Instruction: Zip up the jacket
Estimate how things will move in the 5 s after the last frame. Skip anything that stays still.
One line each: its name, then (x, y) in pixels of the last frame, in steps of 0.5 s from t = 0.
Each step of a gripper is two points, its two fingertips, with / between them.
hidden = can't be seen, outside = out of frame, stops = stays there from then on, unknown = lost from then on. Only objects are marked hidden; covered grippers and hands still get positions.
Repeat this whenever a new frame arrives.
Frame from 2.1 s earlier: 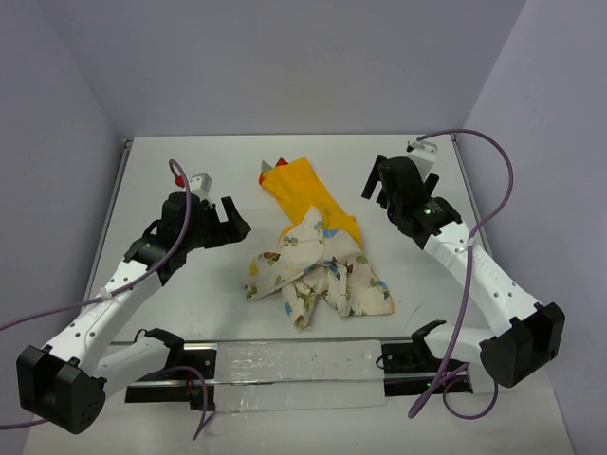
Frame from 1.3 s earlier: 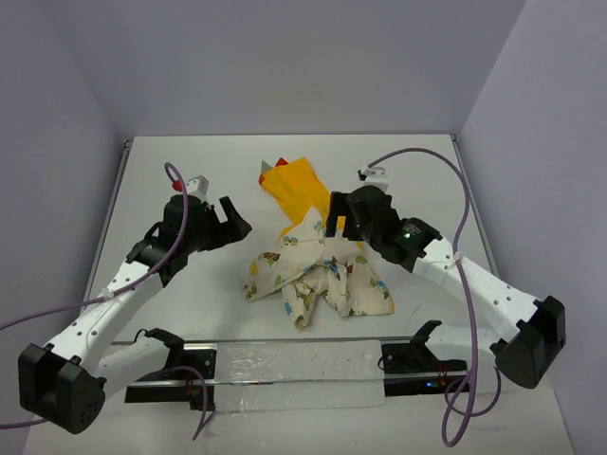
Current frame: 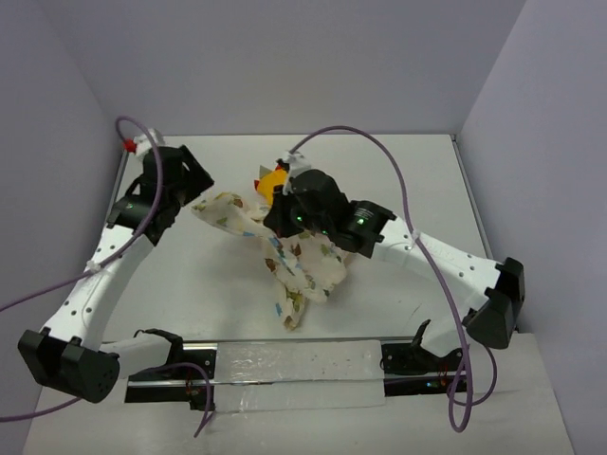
cream printed jacket with yellow hood: (287, 240) (285, 245) (282, 249) (278, 250) (275, 249) (275, 246) (275, 242) (267, 225) (269, 185) (288, 189) (283, 208)
robot's left gripper: (186, 190)/(207, 176) (133, 227)/(158, 204) (236, 270)/(259, 263) (285, 291)/(311, 291) (289, 286)/(289, 286) (238, 240)/(238, 240) (235, 238)/(235, 238) (218, 213)/(218, 213) (169, 98)/(169, 98) (222, 203)/(222, 203) (222, 240)/(222, 240)
robot's right gripper: (266, 221)/(266, 221) (231, 229)/(257, 220) (346, 242)/(373, 247) (344, 263)/(364, 271) (341, 257)/(362, 267) (328, 264)/(344, 273) (320, 271)/(333, 280) (324, 259)/(324, 259) (392, 102)/(392, 102) (323, 189)/(323, 189) (308, 246)/(308, 246)

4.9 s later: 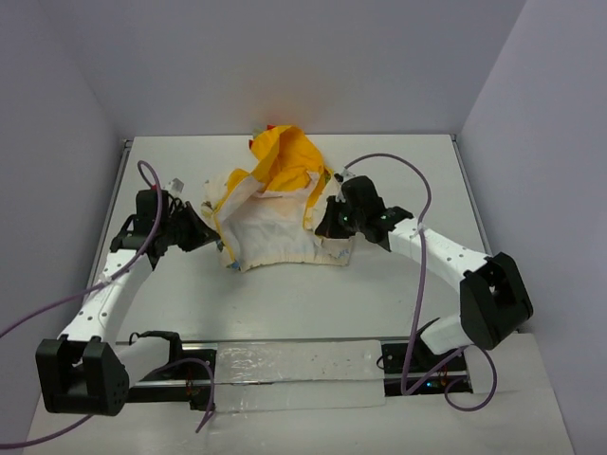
robot's left gripper: (218, 235)/(218, 235) (241, 255)/(262, 248) (240, 225)/(259, 223) (241, 260)/(264, 259) (243, 259)/(261, 263) (251, 259)/(268, 265) (251, 267)/(260, 270) (246, 270)/(260, 275) (254, 270)/(254, 270) (266, 248)/(266, 248) (262, 262)/(262, 262)
robot's right gripper: (317, 232)/(317, 232) (297, 252)/(313, 248) (318, 235)/(334, 233) (317, 238)/(333, 237) (320, 240)/(337, 240) (321, 241)/(339, 241) (320, 241)/(339, 241) (320, 241)/(339, 241) (324, 242)/(343, 242) (310, 246)/(329, 243) (299, 259)/(316, 254)

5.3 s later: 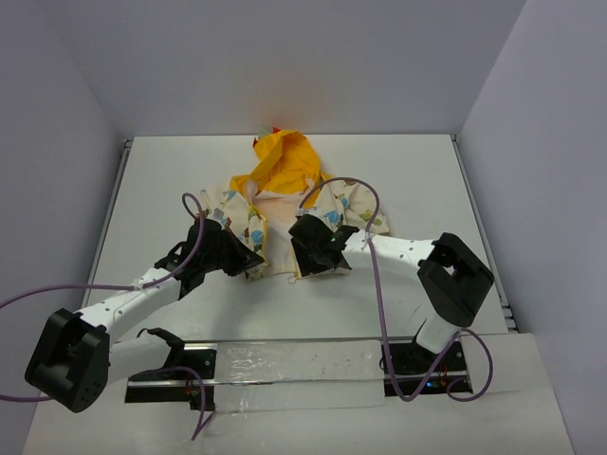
robot's left gripper: (262, 258)/(262, 258) (261, 257)/(261, 257) (261, 257)/(261, 257) (260, 256)/(260, 256) (257, 240)/(257, 240) (237, 240)/(237, 240) (223, 248)/(223, 248) (220, 256)/(220, 256) (222, 259)/(222, 259) (226, 258)/(226, 258) (241, 233)/(241, 233)
robot's right gripper: (304, 270)/(321, 265) (291, 262)/(308, 257) (292, 264)/(309, 259) (303, 266)/(303, 266) (310, 232)/(310, 232) (323, 255)/(323, 255) (329, 279)/(339, 276) (326, 286)/(338, 284) (321, 294)/(334, 291) (323, 291)/(323, 291) (314, 263)/(314, 263)

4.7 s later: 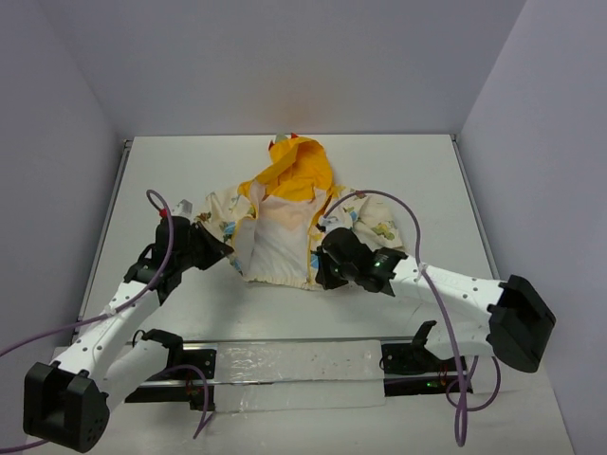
cream printed jacket with yellow hood: (294, 220) (289, 219) (289, 225) (290, 234) (290, 239) stops
robot's left gripper: (231, 248)/(231, 248) (251, 230)/(251, 230) (262, 243)/(262, 243) (270, 246)/(270, 246) (272, 248)/(272, 248) (274, 252)/(274, 252) stops
robot's right gripper: (318, 279)/(318, 279) (301, 249)/(301, 249) (291, 265)/(291, 265) (293, 273)/(293, 273) (293, 271)/(293, 271) (292, 268)/(292, 268) stops

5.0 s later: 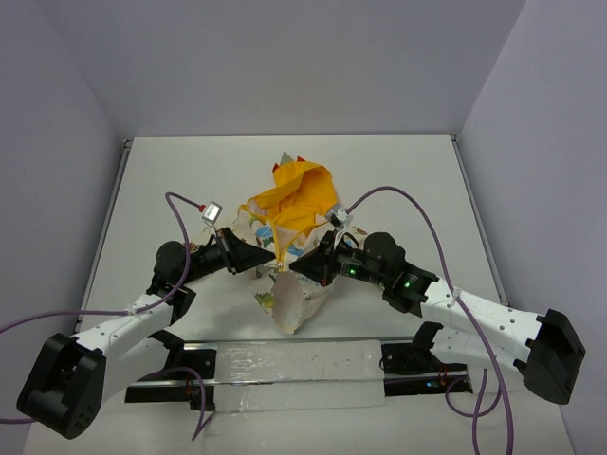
robot's right gripper: (290, 263)/(290, 263) (290, 263)/(290, 263) (290, 261)/(290, 261) (290, 260)/(290, 260) (292, 258)/(292, 258) (290, 257)/(290, 257) (290, 257)/(290, 257) (288, 253)/(288, 253) (288, 253)/(288, 253) (287, 249)/(287, 249) (286, 246)/(286, 246)

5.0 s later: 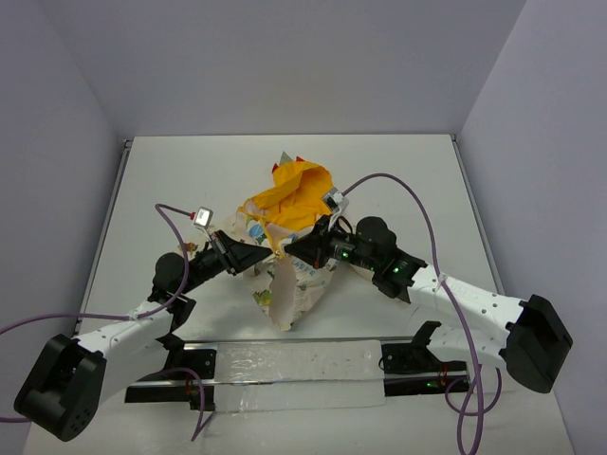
cream printed jacket with yellow hood: (288, 240) (288, 241) (289, 242) (290, 245) (289, 251) stops
robot's left gripper: (271, 249)/(271, 249) (273, 253)/(273, 253) (275, 259)/(275, 259) (275, 258)/(275, 258) (266, 268)/(266, 268) (265, 272)/(265, 272) (267, 271)/(267, 271) (267, 271)/(267, 271) (267, 272)/(267, 272) (267, 272)/(267, 272) (258, 272)/(268, 270)
robot's right gripper: (286, 246)/(286, 246) (285, 248)/(288, 246) (282, 256)/(286, 251) (296, 258)/(296, 258) (321, 268)/(339, 264) (278, 249)/(289, 244) (266, 259)/(276, 256) (262, 262)/(266, 260) stops

